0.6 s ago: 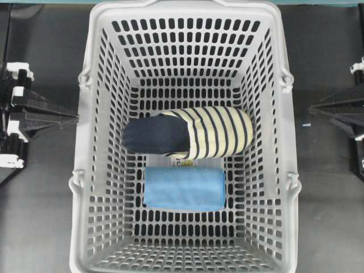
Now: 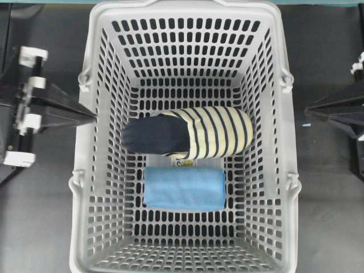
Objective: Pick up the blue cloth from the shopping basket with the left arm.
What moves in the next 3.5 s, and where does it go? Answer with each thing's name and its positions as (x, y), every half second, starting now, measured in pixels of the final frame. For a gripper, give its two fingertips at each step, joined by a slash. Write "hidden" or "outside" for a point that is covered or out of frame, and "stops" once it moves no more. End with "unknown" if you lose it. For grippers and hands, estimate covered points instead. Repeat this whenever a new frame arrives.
blue folded cloth: (184, 188) (184, 188) (184, 188) (184, 189) (184, 189) (184, 188) (184, 180) (184, 176)
left gripper: (96, 116)/(96, 120) (134, 129)/(130, 153) (171, 143)/(164, 185) (179, 154)/(173, 195) (179, 164)/(175, 198) (180, 172)/(177, 198) (179, 167)/(177, 178) (176, 161)/(175, 171)
right gripper: (305, 109)/(305, 112) (304, 101)/(307, 120) (304, 94)/(309, 128) stops

